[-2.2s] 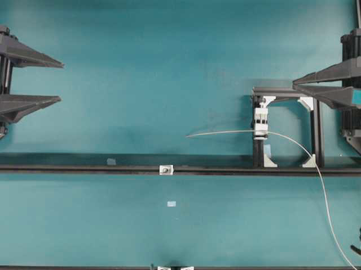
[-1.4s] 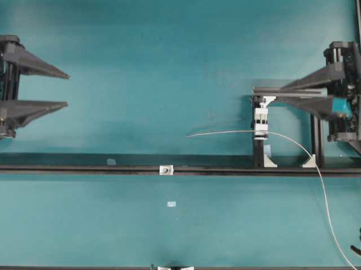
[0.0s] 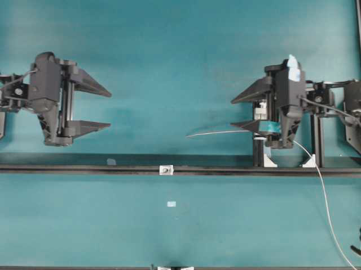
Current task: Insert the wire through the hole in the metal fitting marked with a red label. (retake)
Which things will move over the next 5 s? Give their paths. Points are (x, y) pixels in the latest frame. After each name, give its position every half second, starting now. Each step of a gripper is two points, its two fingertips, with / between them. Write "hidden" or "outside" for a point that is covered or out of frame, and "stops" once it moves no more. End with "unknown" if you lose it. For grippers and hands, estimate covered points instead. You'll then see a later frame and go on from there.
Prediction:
thin white wire: (307, 152) (307, 152) (307, 152) (307, 152) (307, 152) (306, 151) (306, 151) (290, 152) (285, 153) (286, 154) (289, 163)
robot's left gripper: (110, 101)/(109, 125) (114, 103)/(114, 127) (116, 103)/(115, 127) (116, 103)/(115, 127) (116, 103)/(115, 127) (116, 104)/(115, 126) (116, 104)/(115, 126) (117, 104)/(116, 125) (123, 100)/(123, 123) (124, 117)/(121, 140) (137, 138)/(132, 161)
robot's right gripper: (236, 127)/(237, 102) (228, 133)/(229, 109) (220, 136)/(222, 112) (215, 137)/(216, 114) (209, 138)/(211, 115) (209, 130)/(209, 122) (209, 127)/(209, 126) (209, 122)/(209, 121) (218, 112)/(218, 111) (222, 119)/(222, 118) (223, 144)/(223, 143)

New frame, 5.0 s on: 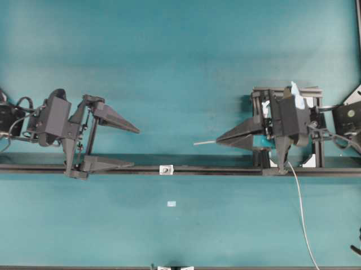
thin white wire: (289, 163) (283, 177) (280, 182) (277, 183) (274, 185) (273, 185) (271, 185) (268, 186) (264, 186) (261, 187) (253, 189)
robot's left gripper: (137, 138)/(132, 161) (143, 152)/(137, 174) (145, 156)/(140, 178) (150, 158)/(145, 180) stops
robot's right gripper: (223, 144)/(223, 143) (213, 168)/(212, 167) (209, 176)/(209, 175) (208, 174)/(208, 173) (207, 175)/(207, 174) (206, 174)/(206, 173) (204, 175)/(204, 174) (202, 175)/(202, 174) (200, 174)/(200, 173) (196, 173)/(196, 172) (187, 173)/(187, 172)

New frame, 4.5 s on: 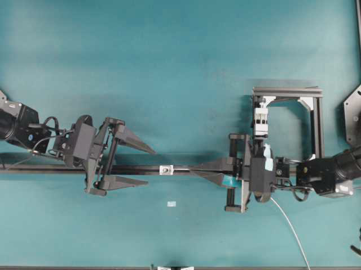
thin white wire: (261, 187) (253, 190) (247, 191) (242, 192) (241, 192) (241, 192) (241, 193) (241, 194) (240, 195) (230, 192) (223, 193)
robot's left gripper: (152, 159)/(147, 180) (152, 159)/(147, 180) (152, 159)/(147, 181) (153, 160)/(148, 181) (156, 169)/(154, 176) (156, 172)/(156, 172) (156, 172)/(156, 172) (156, 172)/(156, 172) (152, 173)/(152, 173) (133, 172)/(133, 173) (110, 166)/(110, 166)
robot's right gripper: (195, 173)/(195, 172) (187, 173)/(187, 172) (183, 173)/(183, 172) (179, 173)/(179, 172) (179, 173)/(179, 172) (179, 173)/(179, 172) (179, 173)/(179, 172) (179, 186)/(182, 158) (181, 186)/(183, 160) stops

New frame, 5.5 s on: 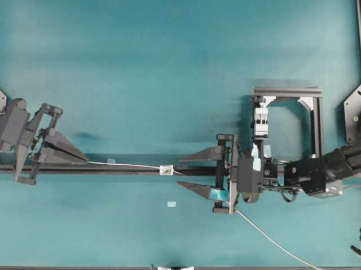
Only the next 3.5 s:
robot's left gripper: (85, 160)/(85, 160) (86, 161)/(86, 161) (90, 150)/(83, 173) (97, 141)/(90, 168) (102, 126)/(98, 152) (105, 117)/(102, 144) (107, 114)/(105, 140) (110, 113)/(108, 139)
robot's right gripper: (182, 187)/(184, 161) (182, 187)/(184, 161) (182, 187)/(184, 161) (186, 184)/(188, 158) (197, 163)/(200, 137) (201, 148)/(206, 122) (205, 140)/(210, 115) (205, 142)/(210, 117)

